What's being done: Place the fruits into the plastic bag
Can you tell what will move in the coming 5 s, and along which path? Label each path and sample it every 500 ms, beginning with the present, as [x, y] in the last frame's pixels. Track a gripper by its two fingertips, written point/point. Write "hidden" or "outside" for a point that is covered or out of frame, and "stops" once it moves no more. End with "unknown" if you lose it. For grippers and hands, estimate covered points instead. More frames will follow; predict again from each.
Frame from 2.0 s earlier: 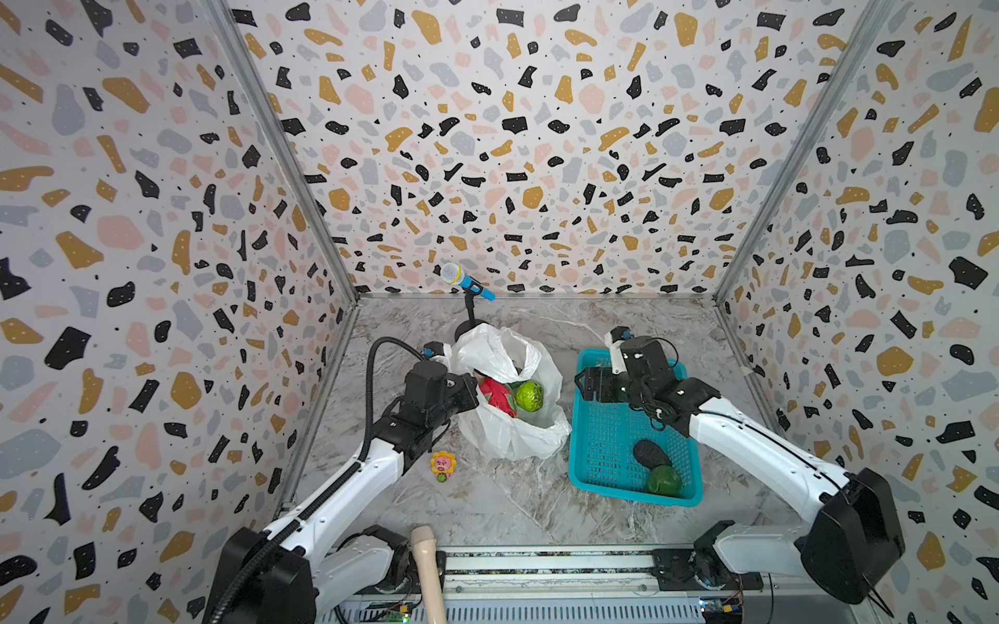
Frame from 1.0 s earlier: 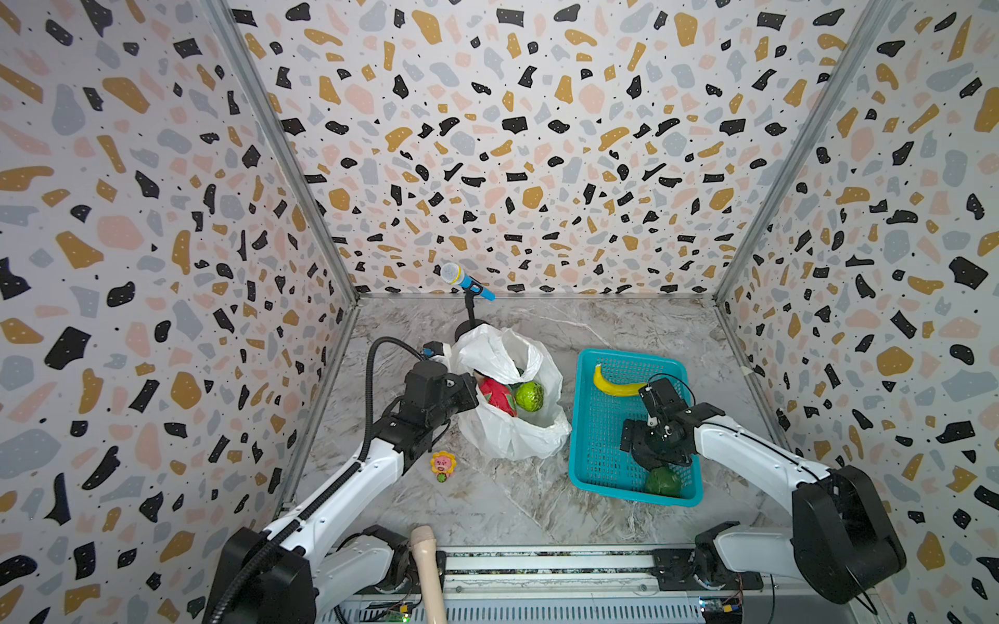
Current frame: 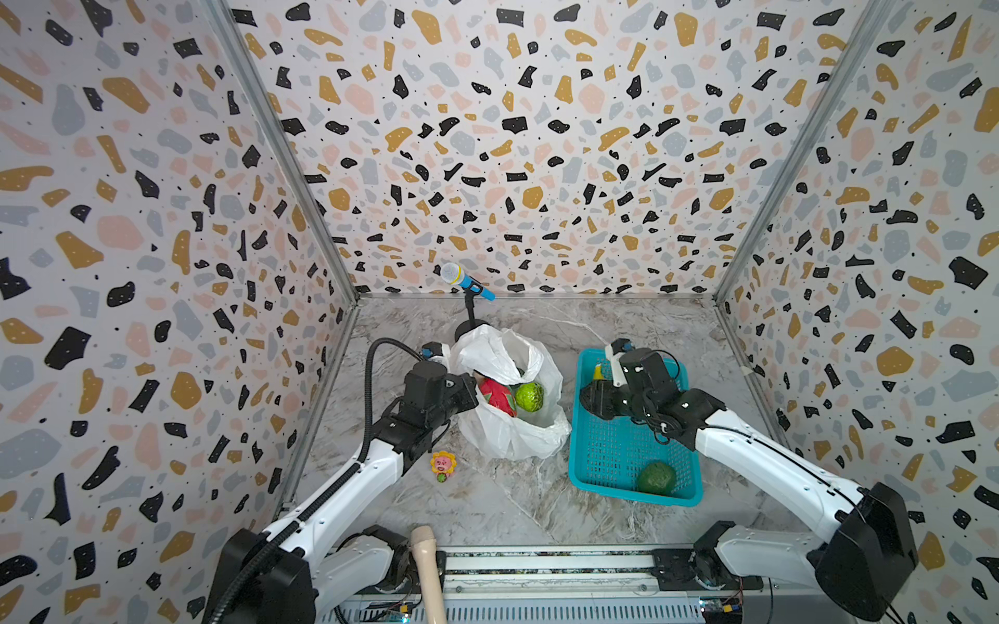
dark avocado: [599, 399] [533, 381] [516, 383] [518, 388] [520, 394] [523, 397] stops
dark green round fruit: [657, 476] [657, 476] [657, 476] [657, 476] [657, 476] [654, 477] [643, 476] [624, 435] [540, 379] [527, 397] [514, 382]
light green round fruit: [529, 395] [532, 395] [535, 397] [538, 399] [540, 401] [544, 403] [549, 406] stops
robot's right gripper: [581, 393]/[604, 393] [499, 375]/[525, 372] [516, 375]/[545, 372] [602, 395]/[638, 403] [632, 447]/[673, 457] [632, 468]/[670, 479] [629, 466]/[653, 473] [612, 421]/[634, 425] [529, 366]/[550, 364] [505, 371]/[535, 369] [600, 358]/[631, 368]

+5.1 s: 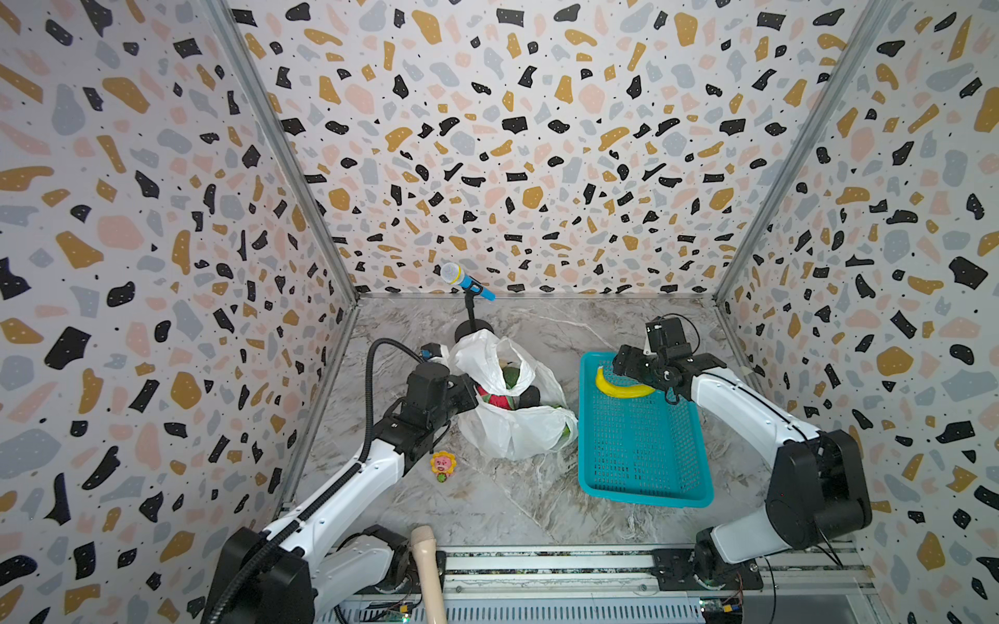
yellow banana: [621, 387] [620, 387] [607, 421] [599, 441] [603, 432] [584, 408] [558, 399] [544, 398] [520, 382] [510, 382] [510, 382]
robot's right gripper: [613, 362]/[643, 373] [609, 373]/[637, 383] [582, 395]/[609, 404] [590, 404]/[619, 410] [605, 442]/[616, 442] [585, 377]/[594, 377] [550, 404]/[560, 401] [546, 400]/[556, 397] [504, 375]/[529, 368] [541, 403]/[567, 395] [570, 409]/[598, 407]

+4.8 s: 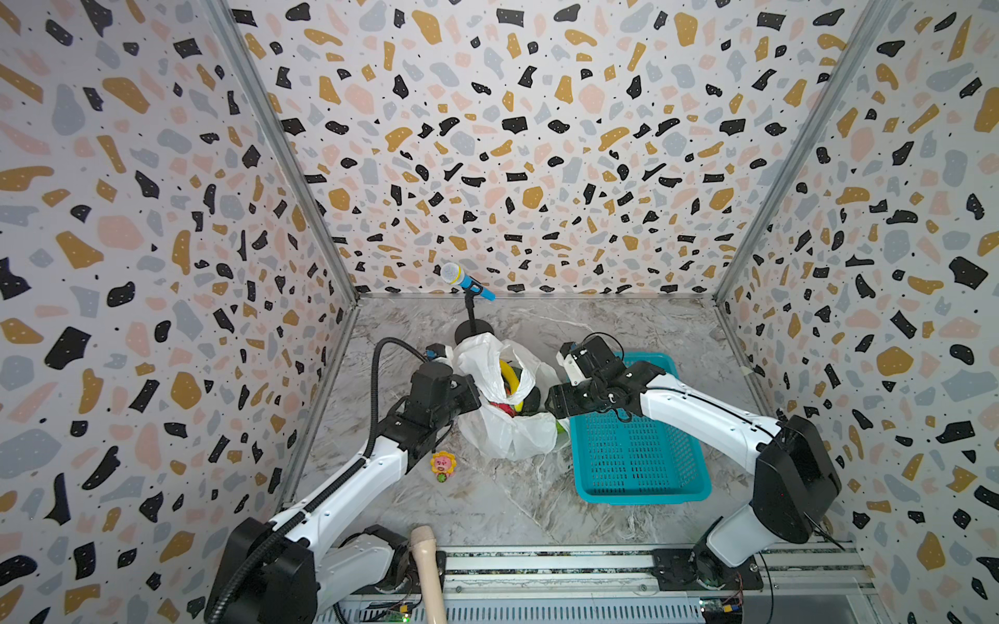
yellow banana: [510, 382] [510, 382] [510, 382] [512, 384] [510, 384] [510, 382] [510, 379] hidden hidden hidden [529, 363]
white plastic bag: [509, 399] [510, 399] [510, 399] [510, 401] [506, 401] [501, 401] [506, 398] [498, 382] [504, 367] [537, 370] [549, 384]
light green round fruit: [554, 417] [555, 414] [556, 413] [556, 412] [535, 410] [524, 412] [537, 393] hidden [509, 346] [531, 350] [543, 358]
robot's left gripper: [476, 383]/[477, 382] [476, 383]/[477, 382] [476, 383]/[477, 383] [477, 385]/[478, 385] [476, 384]/[477, 384] [476, 384]/[477, 384] [475, 383]/[476, 383] [471, 382]/[472, 381] [479, 365]/[480, 364] [513, 354]/[514, 354] [519, 372]/[520, 372]
robot's right gripper: [547, 406]/[574, 400] [584, 402]/[614, 400] [570, 420]/[598, 409] [567, 436]/[593, 418] [552, 428]/[576, 407] [542, 423]/[558, 409] [552, 400]/[553, 400] [528, 349]/[529, 348] [542, 323]/[543, 322] [594, 307]/[595, 306] [615, 355]/[618, 356]

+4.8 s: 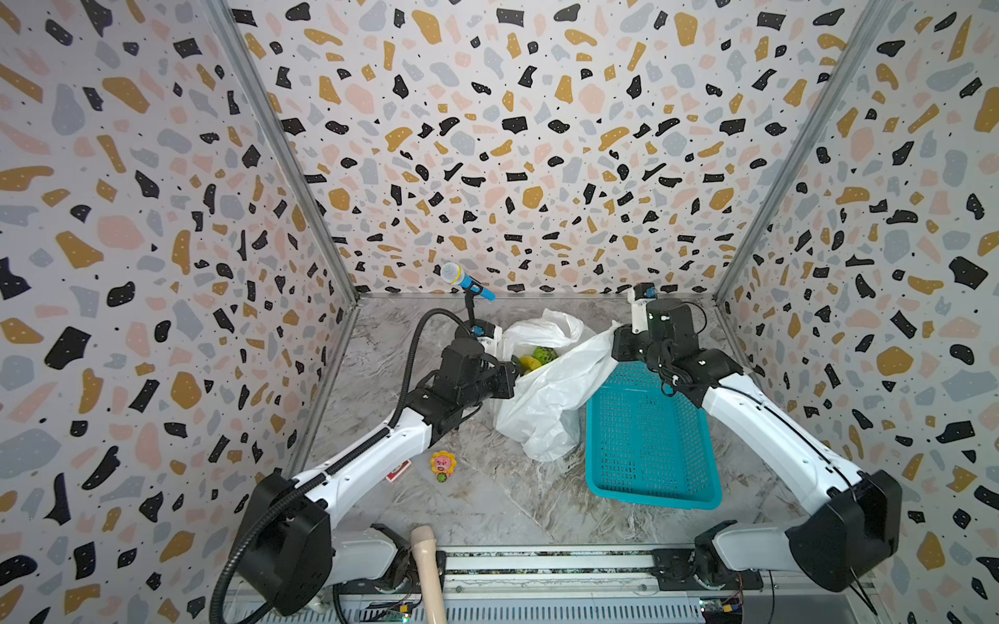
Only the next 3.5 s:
robot's left gripper: [518, 368]/[519, 368] [488, 359]/[520, 359] [390, 337]/[435, 318] [352, 378]/[395, 357] [362, 397]/[401, 380] [375, 394]/[412, 383] stops
robot's right gripper: [616, 331]/[617, 331] [603, 351]/[631, 358] [644, 344]/[682, 347] [684, 360]/[729, 376] [676, 394]/[719, 406] [653, 385]/[693, 386] stops

